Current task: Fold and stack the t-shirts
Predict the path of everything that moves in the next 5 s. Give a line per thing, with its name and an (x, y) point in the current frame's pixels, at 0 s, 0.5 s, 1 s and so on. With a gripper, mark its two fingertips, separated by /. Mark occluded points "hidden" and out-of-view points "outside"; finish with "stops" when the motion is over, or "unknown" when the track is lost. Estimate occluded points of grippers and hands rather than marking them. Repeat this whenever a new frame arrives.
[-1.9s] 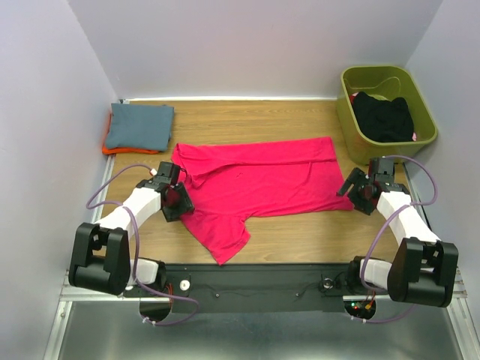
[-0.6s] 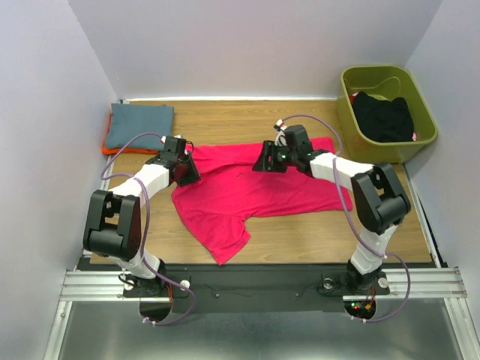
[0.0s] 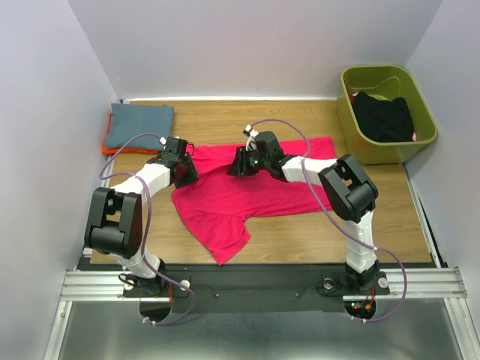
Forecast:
robot's left gripper: (189, 183)/(197, 179) (193, 181)/(199, 179) (195, 180)/(197, 179) (197, 180)/(197, 179) (197, 176)/(197, 176) (196, 174)/(196, 174) (199, 176)/(199, 176) (200, 177)/(200, 177) (198, 179)/(198, 179) (193, 185)/(203, 181) (194, 186)/(200, 184)
robot's right gripper: (227, 173)/(232, 173) (219, 171)/(224, 171) (218, 168)/(222, 168) (216, 168)/(219, 168) (218, 169)/(218, 169) (218, 167)/(218, 167) (220, 177)/(222, 177) (220, 176)/(220, 176) (222, 176)/(222, 176) (222, 178)/(223, 178) (223, 180)/(224, 180)

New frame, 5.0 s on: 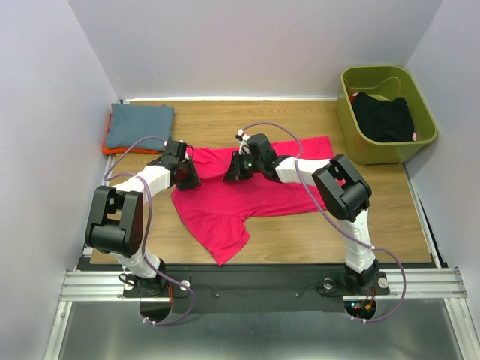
robot's left gripper: (194, 186)/(200, 184) (197, 184)/(197, 184) (199, 189)/(199, 189) (197, 198)/(197, 198) (175, 184)/(188, 175) (174, 160)/(183, 154) (176, 155)/(183, 151) (180, 153)/(180, 153) (174, 150)/(174, 150) (176, 146)/(178, 144) (172, 130)/(180, 125)
robot's right gripper: (223, 180)/(224, 180) (225, 183)/(225, 183) (227, 183)/(227, 183) (232, 194)/(232, 194) (250, 172)/(260, 172) (296, 140)/(305, 142) (303, 143)/(311, 145) (309, 145)/(317, 146) (320, 143)/(327, 145) (317, 142)/(326, 145) (319, 136)/(328, 138)

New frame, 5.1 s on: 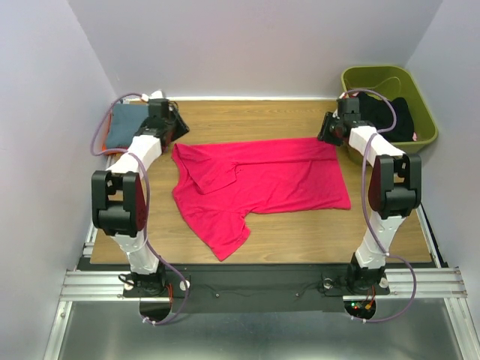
robot's left gripper: (181, 132)/(187, 128) (187, 156)/(188, 156) (182, 152)/(187, 150) (170, 157)/(186, 148) (170, 211)/(186, 201) (177, 216)/(188, 210) (185, 215)/(185, 215) (185, 215)/(185, 215) (185, 215)/(185, 215) (185, 215)/(185, 215) (177, 214)/(177, 214)
robot's right gripper: (319, 139)/(325, 141) (319, 154)/(324, 155) (319, 154)/(325, 156) (321, 149)/(333, 154) (326, 186)/(345, 194) (335, 190)/(351, 199) (339, 198)/(354, 206) (339, 205)/(351, 213) (342, 203)/(352, 211) (349, 205)/(349, 205) (352, 207)/(352, 207)

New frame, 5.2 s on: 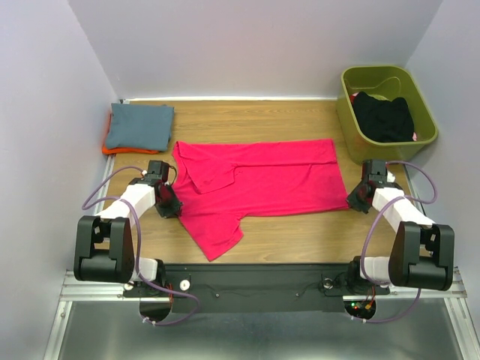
bright pink t-shirt: (250, 187) (249, 181) (248, 173) (248, 172) (248, 171) (248, 171) (248, 171) (248, 171) (249, 170) (252, 168) (254, 166)
robot's left gripper: (179, 215)/(179, 214) (178, 197)/(178, 197) (179, 187)/(179, 187) (180, 183)/(180, 183) (180, 179)/(180, 179) (171, 176)/(187, 167) (186, 213)/(201, 206) (198, 219)/(208, 215) (209, 215)/(209, 215) (212, 179)/(212, 179) (210, 156)/(210, 156)
robot's right gripper: (353, 206)/(353, 206) (354, 188)/(354, 188) (352, 175)/(352, 175) (349, 170)/(349, 170) (344, 165)/(346, 167) (324, 156)/(336, 163) (257, 187)/(267, 188) (236, 208)/(244, 207) (235, 205)/(237, 205) (234, 192)/(234, 192) (237, 157)/(237, 157)

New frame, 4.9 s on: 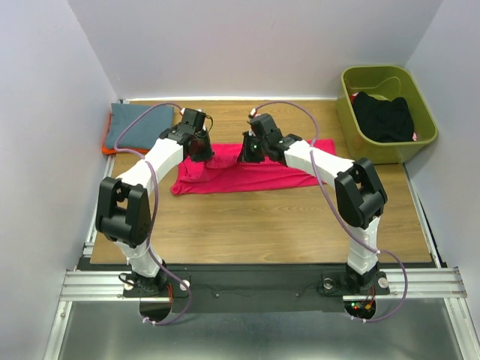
bright pink t-shirt: (254, 166) (254, 166) (254, 166) (254, 166) (254, 166) (253, 166) (249, 169) (242, 174) stops
robot's left gripper: (211, 158)/(211, 158) (207, 155)/(207, 155) (212, 140)/(212, 140) (208, 146)/(216, 146) (197, 145)/(209, 142) (180, 189)/(185, 186) (176, 194)/(181, 191) (166, 180)/(181, 172) (191, 168)/(204, 159) (197, 158)/(209, 150) (196, 153)/(210, 146)
robot's right gripper: (237, 161)/(237, 161) (235, 159)/(236, 159) (242, 164)/(250, 163) (250, 163)/(262, 161) (237, 153)/(248, 148) (229, 156)/(239, 150) (249, 164)/(258, 161) (278, 162)/(289, 160) (281, 164)/(293, 163) (284, 167)/(297, 166) (304, 168)/(316, 169)

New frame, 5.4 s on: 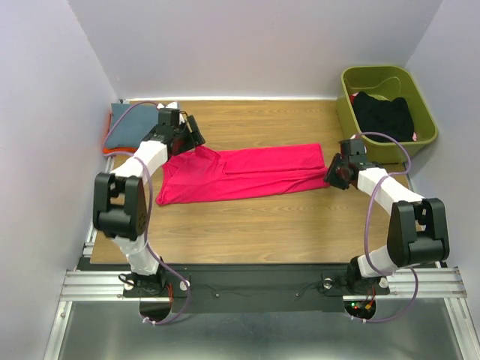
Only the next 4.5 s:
robot's left gripper: (189, 148)/(204, 141) (180, 169)/(197, 164) (180, 176)/(196, 171) (179, 178)/(193, 173) (179, 178)/(193, 173) (181, 173)/(199, 167) (177, 178)/(195, 173) (175, 181)/(193, 176) (173, 184)/(191, 179) (174, 188)/(191, 184)
robot's right gripper: (326, 180)/(332, 183) (323, 181)/(329, 186) (322, 181)/(328, 186) (335, 191)/(335, 191) (340, 197)/(343, 200) (328, 169)/(336, 173) (305, 168)/(314, 169) (316, 170)/(326, 170) (322, 173)/(329, 174) (332, 172)/(332, 172)

